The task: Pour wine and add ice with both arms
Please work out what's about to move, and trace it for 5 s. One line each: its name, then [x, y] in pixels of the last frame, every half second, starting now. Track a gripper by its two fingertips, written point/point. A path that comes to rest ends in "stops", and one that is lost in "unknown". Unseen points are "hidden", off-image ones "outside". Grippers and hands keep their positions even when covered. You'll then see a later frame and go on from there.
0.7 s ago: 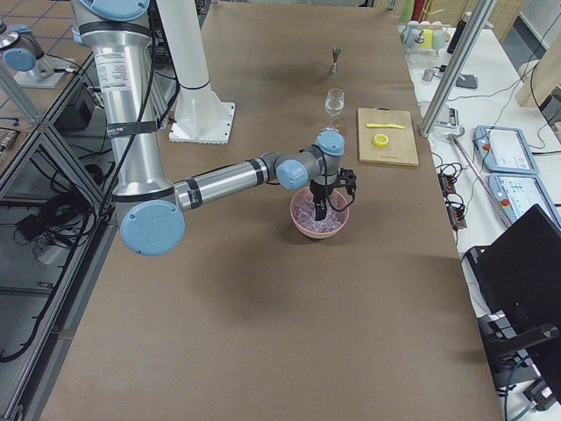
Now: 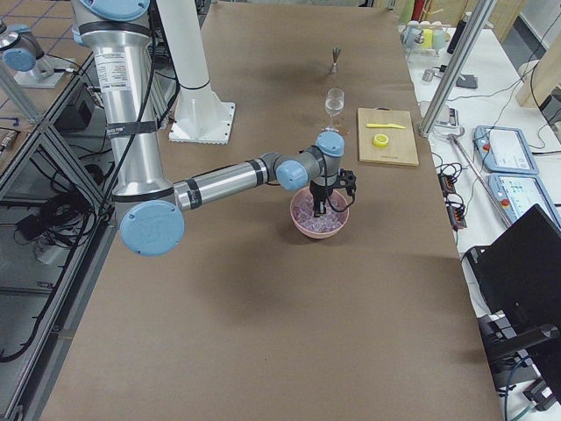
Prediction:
clear ice cube: [320, 215] [325, 176] [331, 137] [335, 106] [335, 97] [336, 88] hidden hidden hidden hidden [334, 109]
robot's left gripper: outside outside outside/[345, 0] outside/[344, 1] outside/[344, 1] outside/[344, 1] outside/[344, 1] outside outside outside outside
robot's right gripper: [316, 212]/[317, 217] [324, 191]/[324, 196] [338, 131]/[338, 137] [334, 101]/[334, 106] [333, 87]/[333, 92] [334, 84]/[335, 89] [335, 81]/[335, 92] [343, 80]/[344, 100] [360, 115]/[361, 138] [370, 188]/[376, 211] [355, 228]/[359, 254]

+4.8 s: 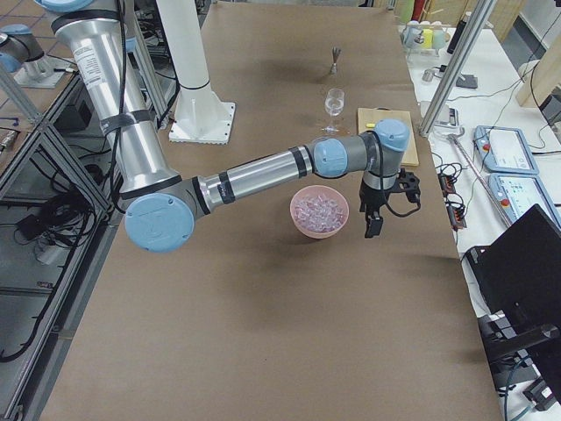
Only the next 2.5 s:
robot's right gripper: [363, 213]/[369, 237] [343, 245]/[343, 274] [328, 259]/[324, 289] [326, 258]/[322, 289] [327, 256]/[324, 287] [329, 252]/[326, 283]

